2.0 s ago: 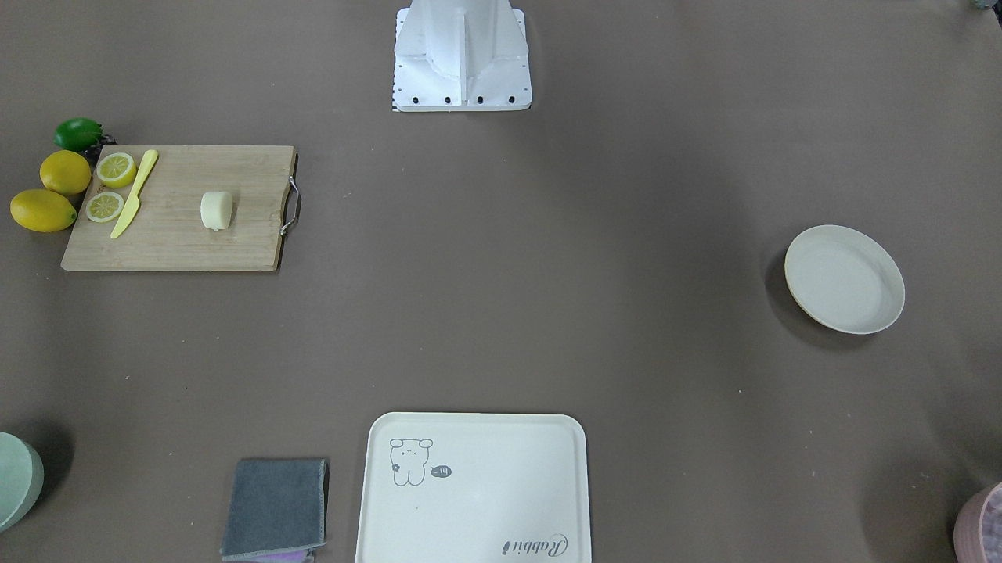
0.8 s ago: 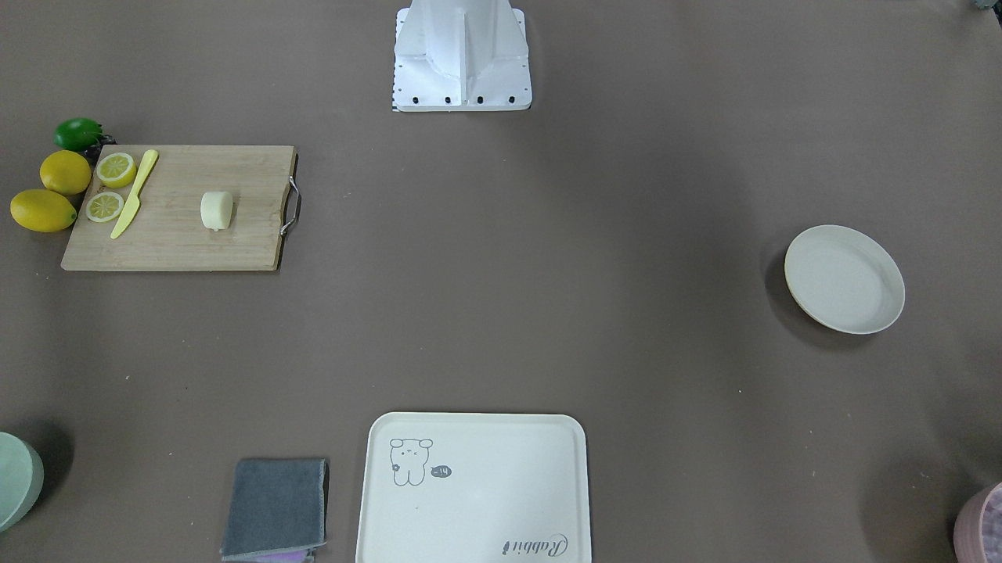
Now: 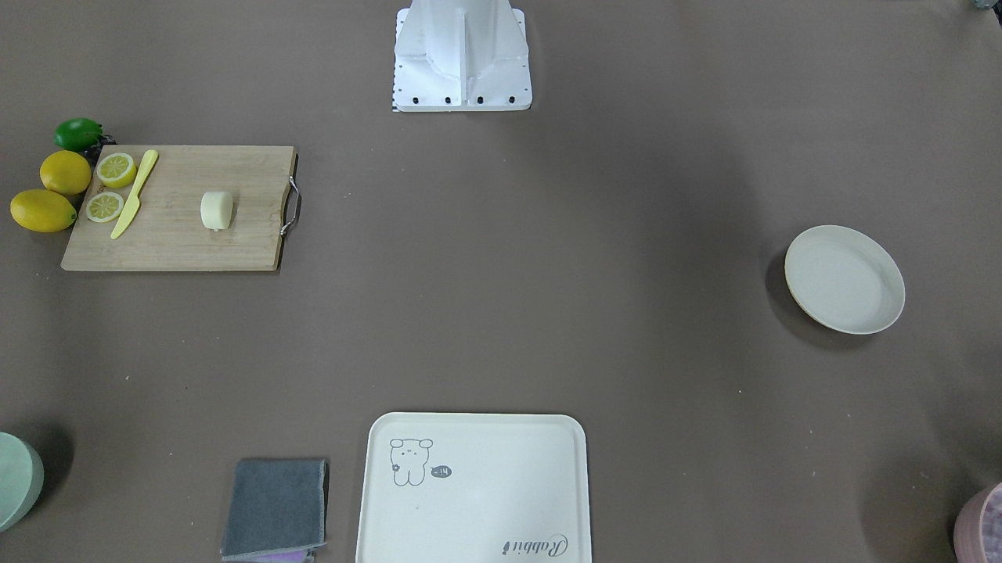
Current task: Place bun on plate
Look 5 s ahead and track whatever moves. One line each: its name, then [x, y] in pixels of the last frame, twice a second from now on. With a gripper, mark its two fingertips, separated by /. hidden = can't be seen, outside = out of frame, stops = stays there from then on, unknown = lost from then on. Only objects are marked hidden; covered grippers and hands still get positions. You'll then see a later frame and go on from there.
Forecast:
round white plate: [844, 278] [844, 278] [844, 278] [844, 278] [844, 278] [844, 278] [842, 278] [840, 277] [839, 286] [829, 308] [772, 326]
robot's left gripper: outside outside outside/[970, 294] [971, 317]/[918, 296] [938, 318]/[892, 297] [922, 315]/[879, 294] [910, 313]/[876, 295] [899, 311]/[872, 296] [890, 309]/[879, 303] [897, 330]/[894, 328] [814, 343]/[812, 342]

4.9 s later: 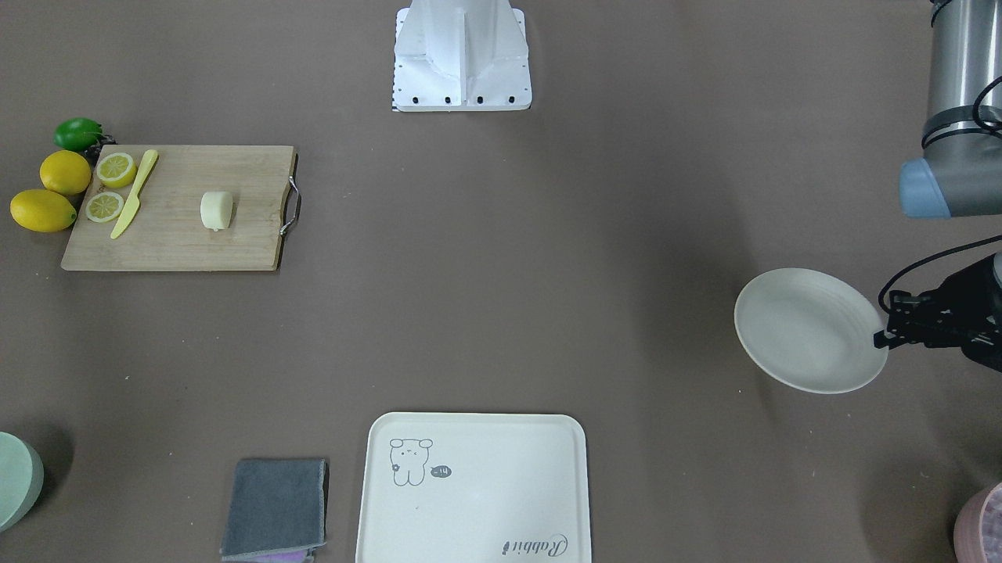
round white plate: [811, 330] [643, 312] [527, 282] [469, 267] [463, 270] stops
robot's left gripper: [843, 347]/[841, 346] [712, 315]/[710, 314] [577, 287]/[575, 287] [522, 258]/[519, 257] [523, 253]/[510, 249] [569, 262]/[519, 246] [670, 302]/[613, 284] [769, 351]/[706, 334] [779, 359]/[716, 341] [788, 366]/[723, 345] [808, 372]/[740, 353]
robot's right gripper: outside outside outside outside outside [15, 284]/outside [128, 261]/[51, 289] [171, 241]/[103, 261] [205, 231]/[142, 240] [236, 217]/[177, 225] [233, 202]/[176, 210]

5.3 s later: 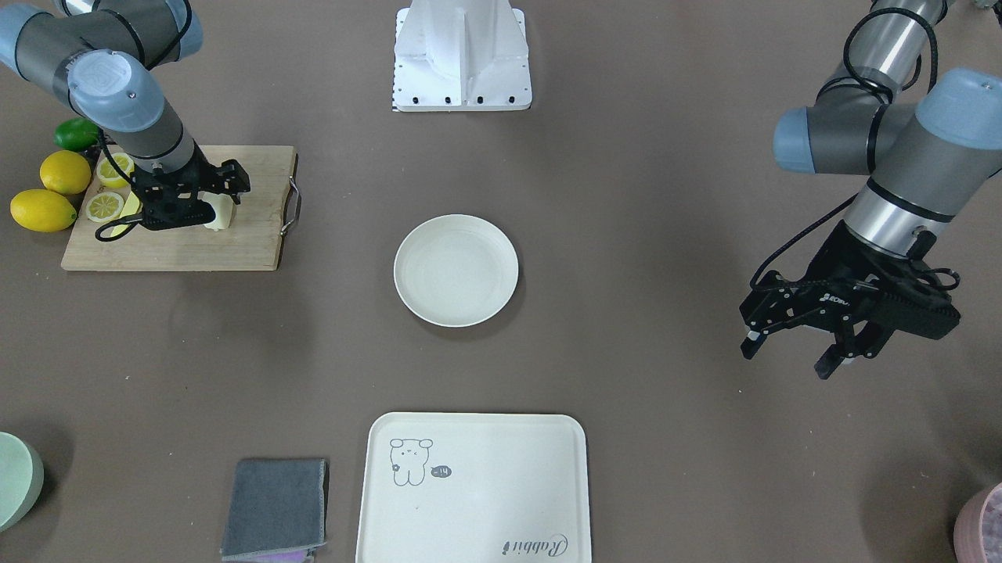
small white bun: [216, 210] [216, 210] [237, 215] [302, 230] [367, 245] [421, 259] [442, 267] [460, 262] [477, 257] [488, 253] [488, 253]
robot's left gripper: [816, 373]/[747, 354] [826, 373]/[757, 356] [834, 378]/[764, 362] [829, 376]/[760, 358] [829, 375]/[760, 357] [832, 371]/[763, 355] [836, 374]/[768, 358] [847, 377]/[778, 362] [851, 379]/[782, 364] [857, 379]/[787, 365] [942, 381]/[874, 375]
robot's right gripper: [238, 200]/[181, 207] [236, 204]/[196, 210] [226, 208]/[219, 209] [267, 223]/[260, 225] [359, 239]/[354, 242] [428, 261]/[424, 264] [454, 255]/[449, 258] [473, 240]/[453, 253] [488, 223]/[441, 255] [485, 228]/[435, 260] [417, 282]/[357, 315]

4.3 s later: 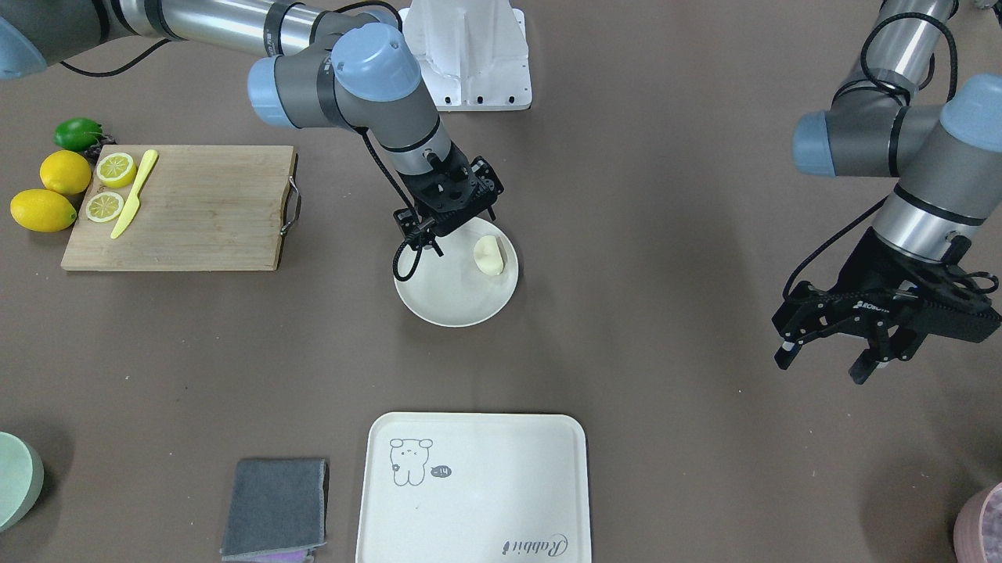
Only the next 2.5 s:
robot's left gripper: [852, 379]/[782, 364] [899, 382]/[829, 372] outside/[974, 380] outside outside outside
robot's right gripper: [490, 221]/[442, 254] [448, 262]/[392, 294] [332, 313]/[263, 354] [155, 353]/[66, 399] outside outside

